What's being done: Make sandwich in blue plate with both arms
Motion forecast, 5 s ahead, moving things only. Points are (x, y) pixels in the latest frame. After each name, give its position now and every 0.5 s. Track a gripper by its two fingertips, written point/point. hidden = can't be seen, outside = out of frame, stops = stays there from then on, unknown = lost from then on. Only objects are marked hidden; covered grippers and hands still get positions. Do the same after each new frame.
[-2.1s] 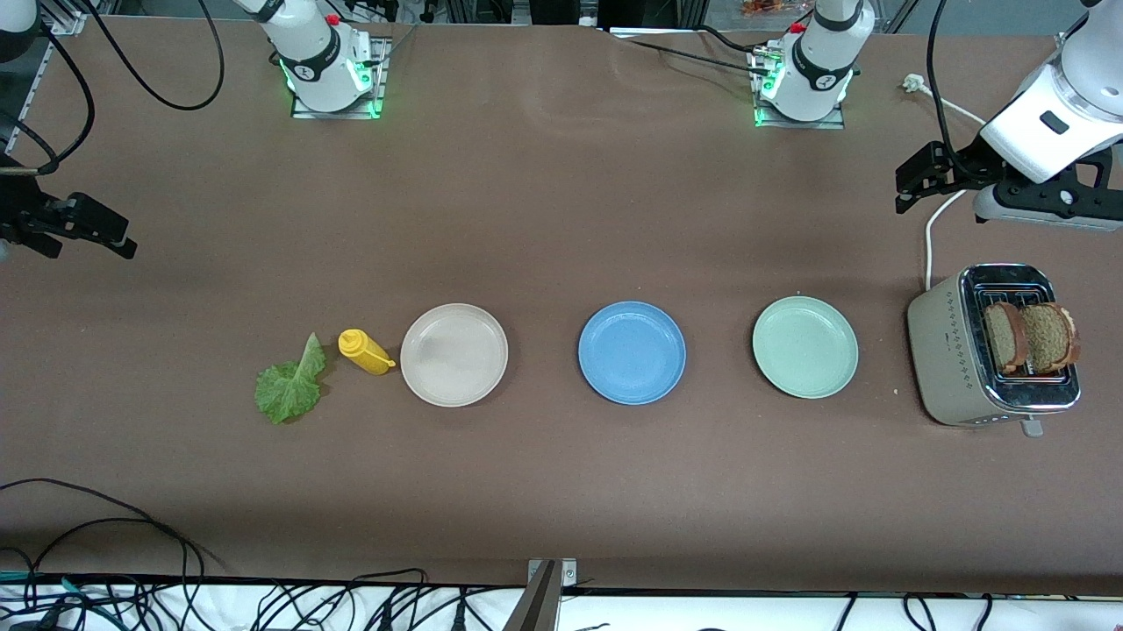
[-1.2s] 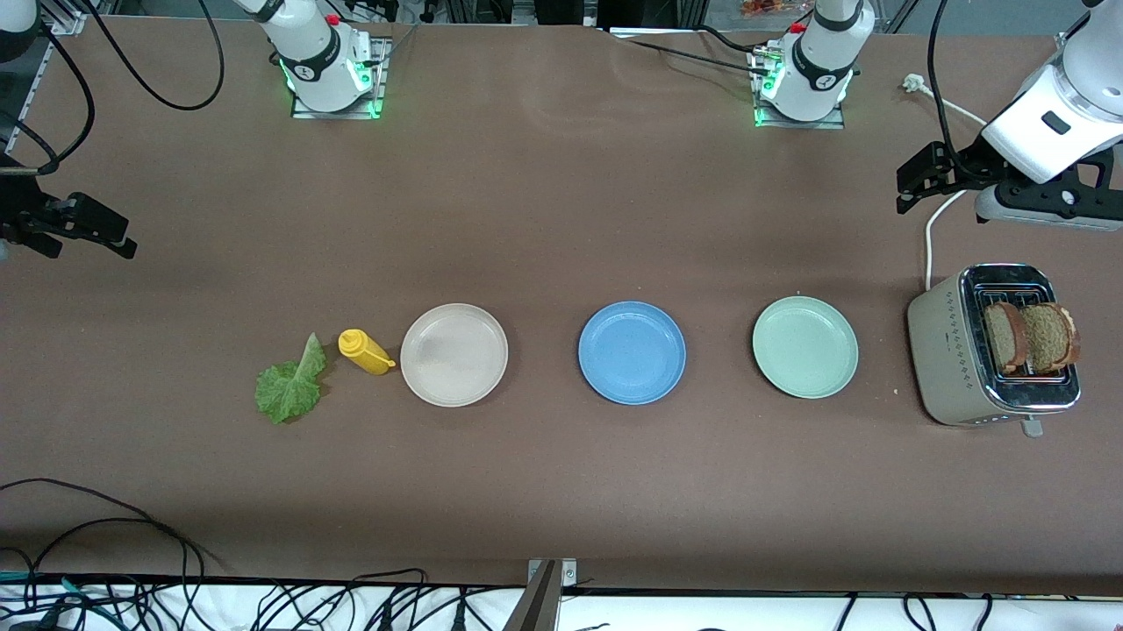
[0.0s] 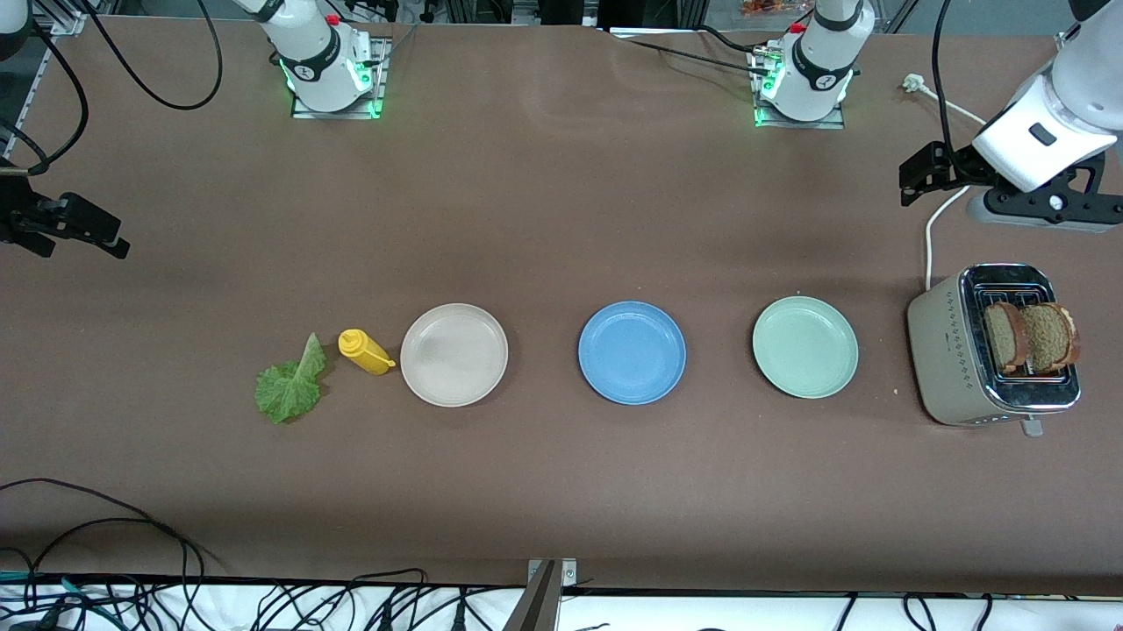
bread slice: (1005, 337) (1005, 337) (1005, 337) (1005, 337) (1006, 336) (1000, 334) (977, 330) (955, 327) (901, 318) (786, 299) (672, 298)
robot's left gripper: (906, 198)/(979, 206) (940, 247)/(1005, 246) (1004, 302)/(1067, 301) (994, 331)/(1051, 331) (991, 328)/(1033, 329) (1004, 327)/(1012, 327) (1010, 323)/(1016, 323) (1016, 303)/(1023, 304) (936, 287)/(943, 289) (813, 267)/(818, 270) (671, 275)/(676, 277)

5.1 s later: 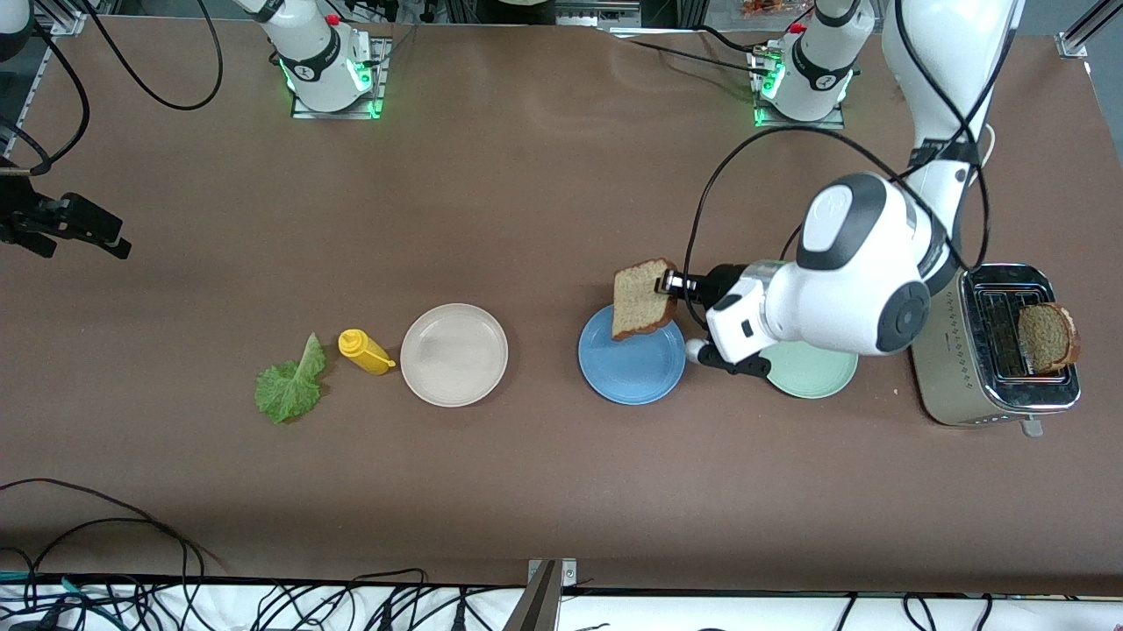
bread slice: (642, 298) (639, 330) (637, 334) (642, 341) (649, 347) stops
robot's left gripper: (656, 283)/(661, 284) (656, 321)/(658, 322) (658, 326)/(660, 327) (657, 331)/(663, 335) (675, 336)/(695, 352) (728, 343)/(757, 367) (790, 344)/(835, 370) (836, 323)/(897, 338) (870, 241)/(942, 253) (919, 189)/(994, 195) (900, 193)/(972, 200)
robot's right gripper: (55, 251)/(124, 253) (56, 251)/(125, 253) (56, 251)/(125, 253) (56, 251)/(125, 253) (56, 252)/(125, 253) (57, 252)/(126, 253) (60, 252)/(129, 253) (87, 252)/(154, 247) (119, 293)/(182, 287) (175, 351)/(233, 341) (211, 388)/(262, 375)

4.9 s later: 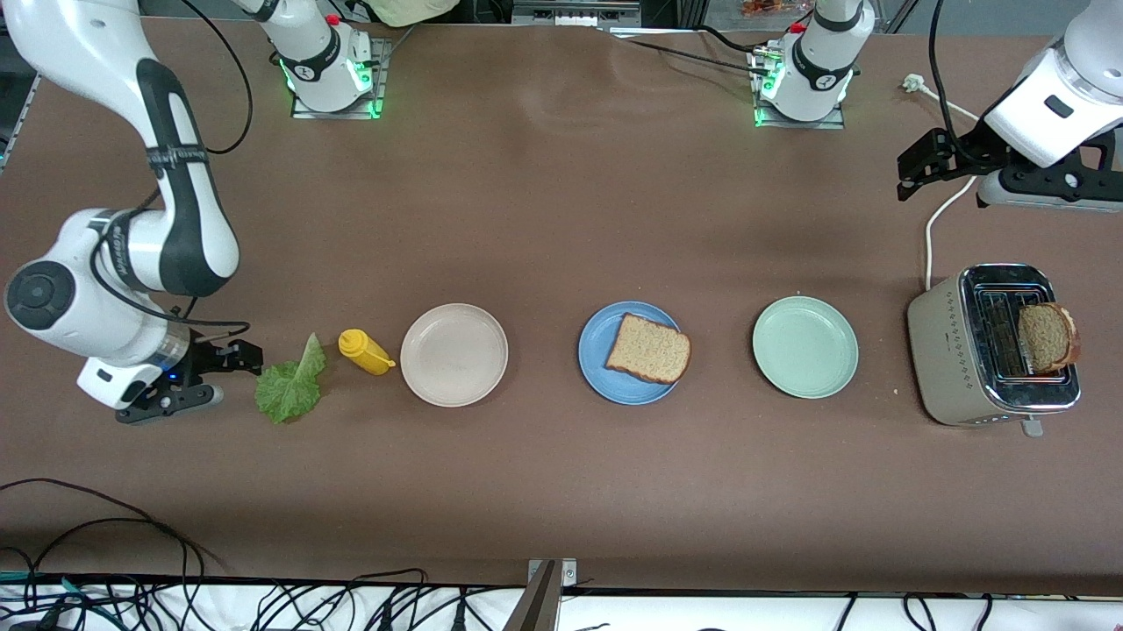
green lettuce leaf: (291, 384) (291, 384) (291, 384) (293, 384) (299, 382) (297, 379) (285, 342) (308, 292) (367, 258) (451, 258) (552, 264)
robot's right gripper: (200, 383)/(254, 370) (225, 397)/(273, 384) (239, 404)/(287, 391) (258, 407)/(304, 393) (271, 408)/(296, 400) (281, 400)/(285, 399) (268, 371)/(271, 370) (276, 314)/(278, 313) (346, 283)/(349, 282) (427, 283)/(430, 283) (519, 280)/(521, 281)

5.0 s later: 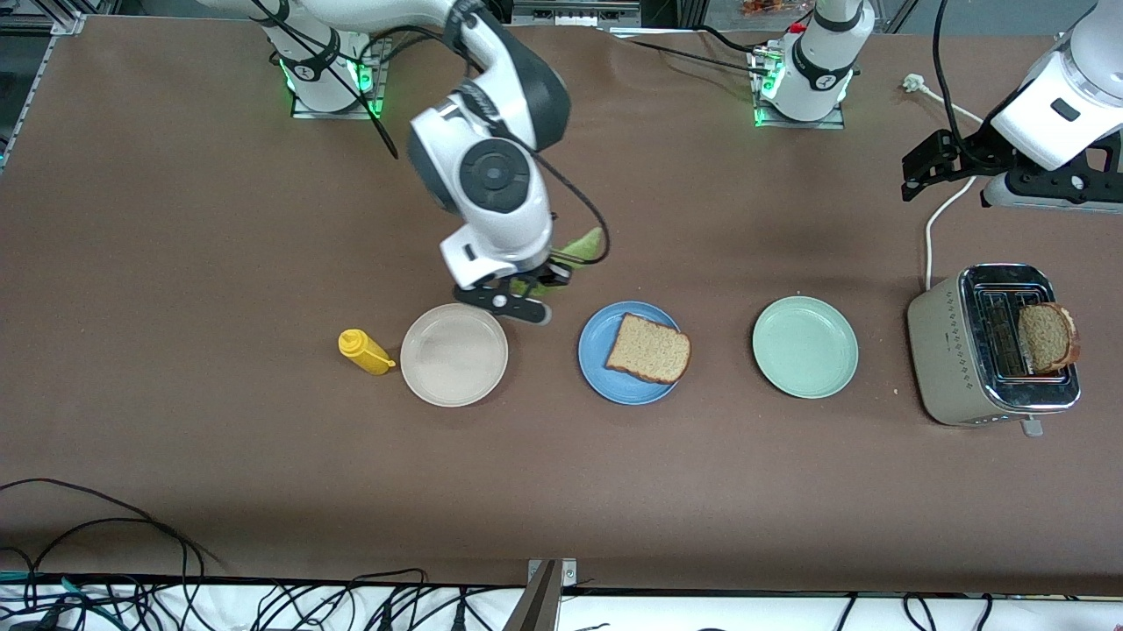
green lettuce leaf: (560, 265) (608, 296) (631, 310) (652, 321) (656, 330) (646, 344) stops
robot's right gripper: (526, 281)/(529, 282) (578, 304)/(580, 305) (596, 316)/(597, 318) (624, 327)/(625, 329) (626, 333)/(628, 335) (619, 333)/(629, 347) (607, 323)/(633, 352) (582, 313)/(620, 342) (493, 306)/(545, 315) (422, 297)/(474, 285) (333, 316)/(379, 284)

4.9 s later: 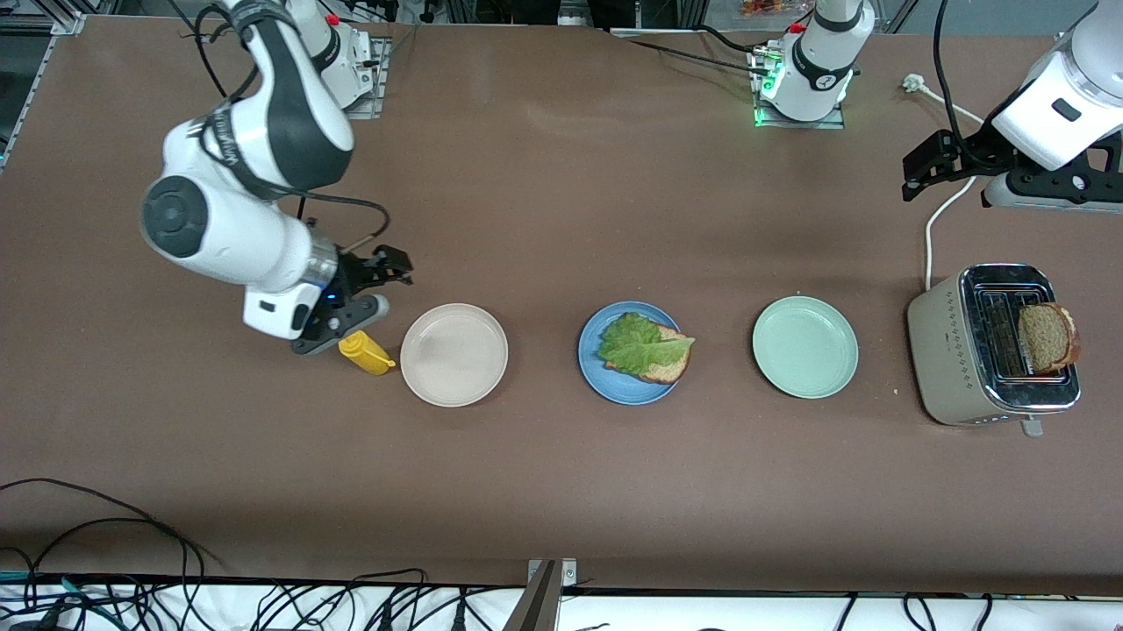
robot's right gripper: (356, 309)/(404, 282) (301, 324)/(339, 283) (281, 335)/(306, 285) (291, 346)/(300, 295) (318, 354)/(319, 306) (348, 355)/(345, 310) (350, 360)/(349, 316) (356, 372)/(357, 328) (365, 375)/(366, 331) (376, 367)/(376, 343) (377, 367)/(377, 349)

